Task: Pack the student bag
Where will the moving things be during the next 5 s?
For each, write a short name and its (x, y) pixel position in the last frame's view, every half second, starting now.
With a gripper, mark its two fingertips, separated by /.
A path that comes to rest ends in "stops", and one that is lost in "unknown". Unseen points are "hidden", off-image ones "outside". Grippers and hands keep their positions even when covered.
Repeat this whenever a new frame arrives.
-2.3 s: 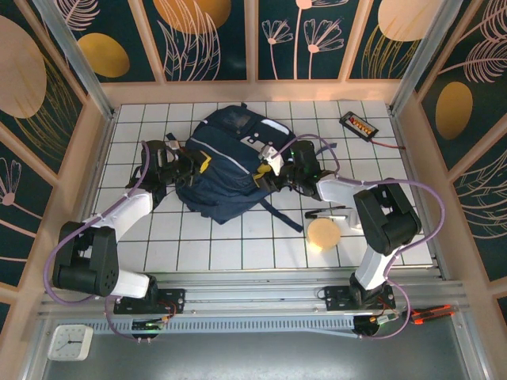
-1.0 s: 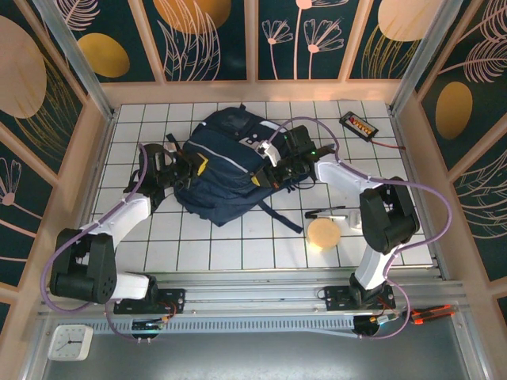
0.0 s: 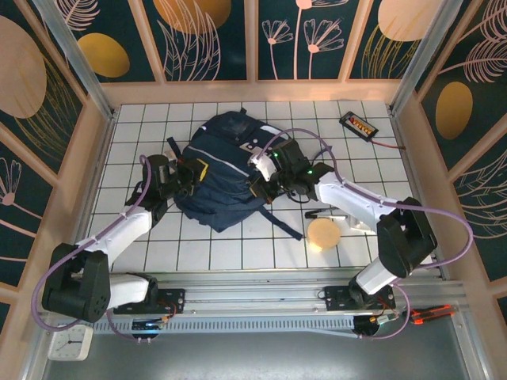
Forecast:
robot's left gripper: (205, 165)/(205, 165) (206, 168)/(206, 168) (203, 170)/(203, 169) (204, 171)/(204, 170) (212, 181)/(215, 167) (194, 190)/(210, 171) (188, 179)/(213, 168) (187, 167)/(205, 159) (187, 168)/(202, 162) (199, 163)/(201, 161) (196, 172)/(197, 172)
robot's right gripper: (252, 189)/(252, 189) (245, 196)/(245, 196) (238, 202)/(238, 201) (227, 200)/(227, 200) (229, 199)/(229, 199) (235, 197)/(235, 197) (243, 199)/(244, 199) (248, 201)/(248, 201) (250, 200)/(250, 200) (254, 200)/(254, 200) (261, 185)/(262, 185)

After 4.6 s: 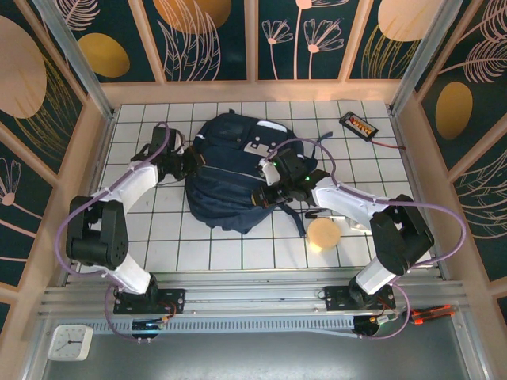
navy blue backpack: (242, 172) (224, 165) (218, 165) (222, 164) (226, 164) (231, 165) (232, 165) (231, 165) (227, 171) (222, 174) (221, 174)
robot's left gripper: (201, 164)/(201, 163) (197, 176)/(197, 175) (207, 180)/(207, 179) (215, 176)/(215, 175) (203, 176)/(212, 162) (206, 174)/(220, 166) (199, 173)/(213, 165) (210, 165)/(216, 162) (210, 172)/(210, 172) (201, 171)/(201, 171) (198, 167)/(199, 167)
robot's right gripper: (254, 200)/(255, 200) (261, 176)/(262, 176) (263, 171)/(264, 171) (237, 190)/(237, 190) (244, 196)/(244, 195) (253, 196)/(253, 196) (254, 196)/(254, 196) (254, 196)/(254, 196) (251, 199)/(251, 199) (244, 204)/(244, 204) (231, 208)/(231, 208)

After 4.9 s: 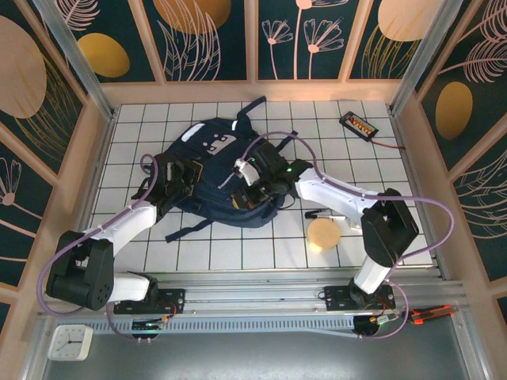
navy blue backpack: (221, 174) (219, 176) (211, 175) (209, 175) (211, 176) (212, 177) (212, 177) (215, 174) (217, 171) stops
robot's left gripper: (199, 168)/(199, 167) (199, 168)/(199, 167) (201, 177)/(201, 177) (208, 177)/(208, 177) (207, 183)/(207, 183) (206, 187)/(206, 186) (205, 189)/(205, 188) (202, 184)/(202, 183) (183, 163)/(203, 152) (201, 163)/(225, 166) (205, 149)/(232, 160)
robot's right gripper: (236, 205)/(236, 205) (223, 209)/(224, 209) (240, 188)/(240, 188) (230, 199)/(230, 198) (222, 195)/(240, 195) (258, 155)/(270, 160) (243, 162)/(252, 166) (246, 159)/(246, 159) (239, 155)/(239, 156) (233, 147)/(233, 147) (222, 143)/(222, 144)

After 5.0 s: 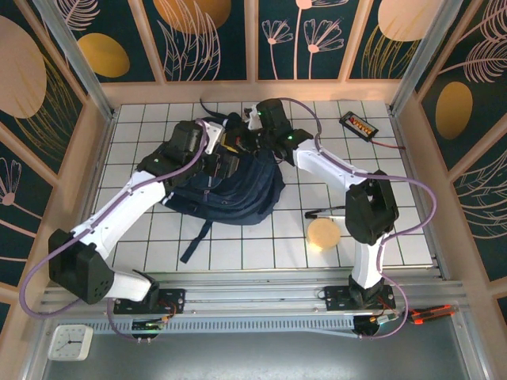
robot's left gripper: (205, 149)/(232, 160) (212, 155)/(224, 160) (216, 156)/(217, 156) (219, 160)/(220, 160) (220, 160)/(221, 161) (219, 162)/(220, 163) stops
robot's right gripper: (222, 144)/(222, 144) (220, 142)/(220, 143) (220, 138)/(234, 149) (305, 128)/(324, 146) (344, 189)/(364, 213) (353, 201)/(360, 221) (332, 196)/(338, 209) (330, 197)/(336, 208) (330, 199)/(336, 209) (330, 202)/(336, 212) (332, 207)/(336, 214)

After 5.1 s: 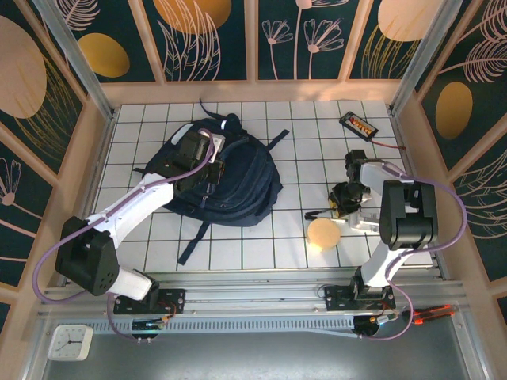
thin black pen: (326, 210) (325, 211) (314, 159) hidden hidden hidden hidden hidden hidden hidden hidden
robot's left gripper: (217, 165)/(218, 165) (216, 165)/(217, 165) (217, 159)/(218, 159) (219, 156)/(220, 156) (220, 154)/(221, 154) (220, 155)/(221, 155) (222, 158)/(222, 158) stops
robot's right gripper: (332, 208)/(336, 214) (332, 208)/(333, 209) (324, 157)/(324, 158) (269, 137)/(270, 138) (237, 145)/(241, 149) (239, 144)/(247, 153) (326, 160)/(333, 172) (337, 215)/(344, 225) (335, 215)/(341, 223) (334, 217)/(339, 225) (333, 219)/(339, 226)

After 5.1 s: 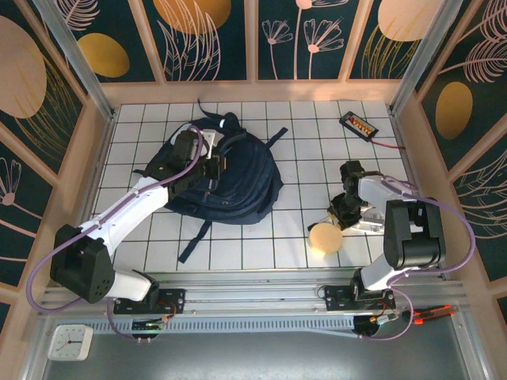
white marker with black cap: (325, 219) (324, 218) (323, 211) (321, 203) (319, 196) (284, 153) (248, 153) (229, 155) (225, 153) (225, 153) hidden
robot's right gripper: (333, 219)/(338, 226) (333, 213)/(338, 220) (331, 212)/(336, 218) (333, 215)/(335, 217) (329, 198)/(331, 201) (297, 140)/(299, 143) (251, 145)/(253, 147) (238, 142)/(244, 149) (247, 141)/(254, 148) (272, 142)/(285, 151) (267, 136)/(284, 146)

